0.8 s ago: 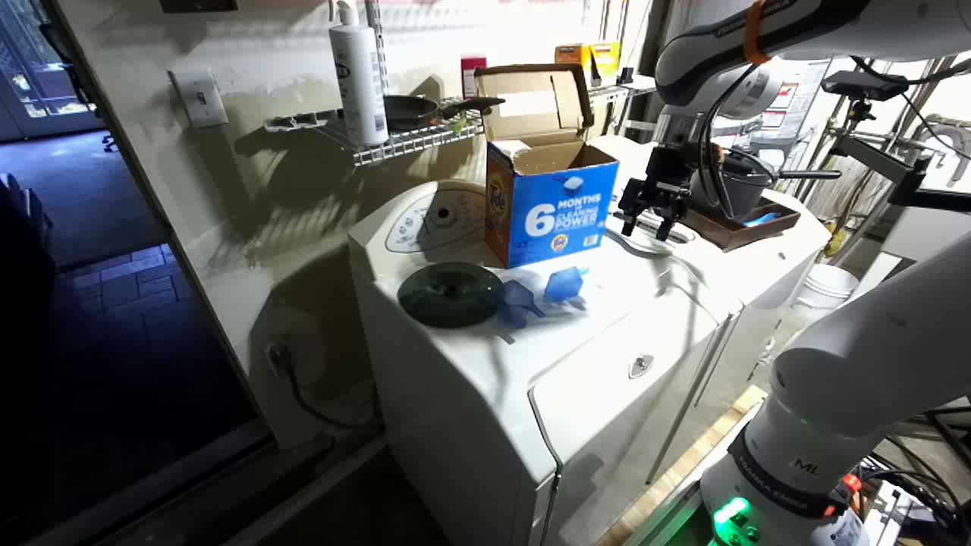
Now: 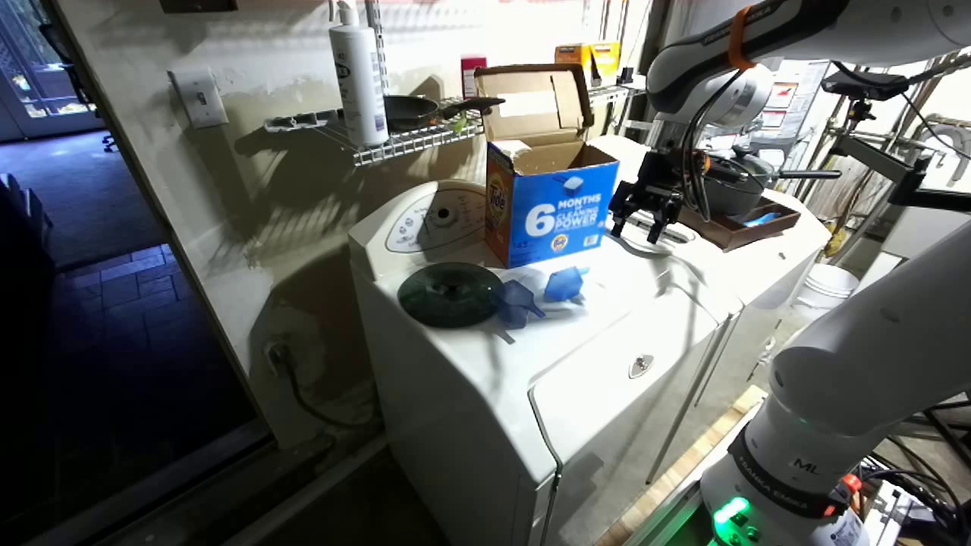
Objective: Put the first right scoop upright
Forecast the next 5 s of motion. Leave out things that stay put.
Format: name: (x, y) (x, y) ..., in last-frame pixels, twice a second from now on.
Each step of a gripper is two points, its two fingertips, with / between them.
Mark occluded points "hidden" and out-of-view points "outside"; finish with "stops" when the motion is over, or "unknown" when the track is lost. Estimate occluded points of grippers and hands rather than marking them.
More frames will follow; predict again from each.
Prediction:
gripper: (651, 243)/(617, 238) (629, 252)/(592, 246) (617, 255)/(578, 252) (615, 262)/(576, 262) (608, 264)/(569, 264) (602, 267)/(567, 268) (598, 270)/(565, 271) (589, 275)/(570, 275) (585, 274)/(572, 275) (579, 275)/(574, 275) (573, 271)/(569, 271)

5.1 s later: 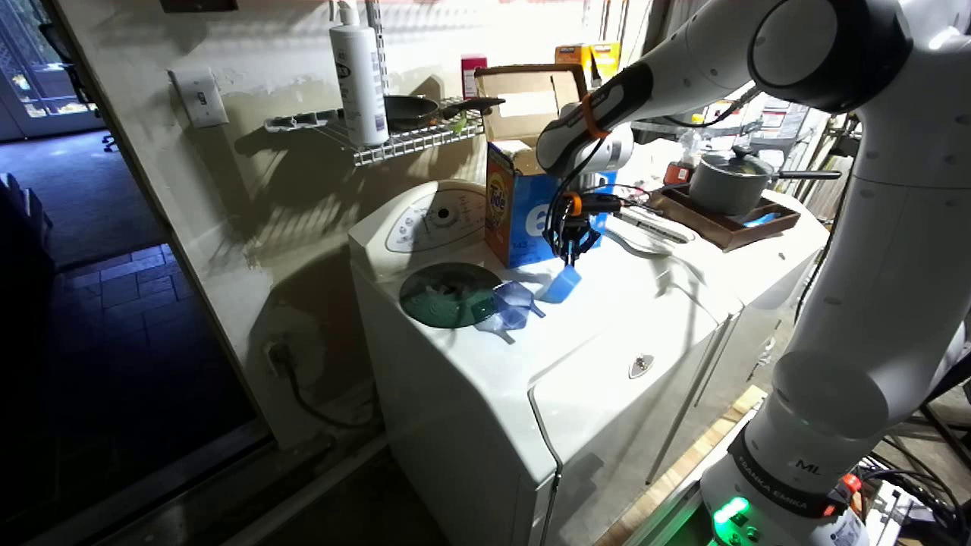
gripper: (572, 270)/(568, 270) (568, 267)/(565, 268) (562, 270)/(559, 271) (560, 274)/(558, 275) (556, 272)/(554, 272) (564, 274)/(563, 274) (561, 267)/(560, 267) (552, 261)/(550, 261) (550, 265)/(548, 264) (554, 267)/(547, 265) (565, 261)/(546, 259)

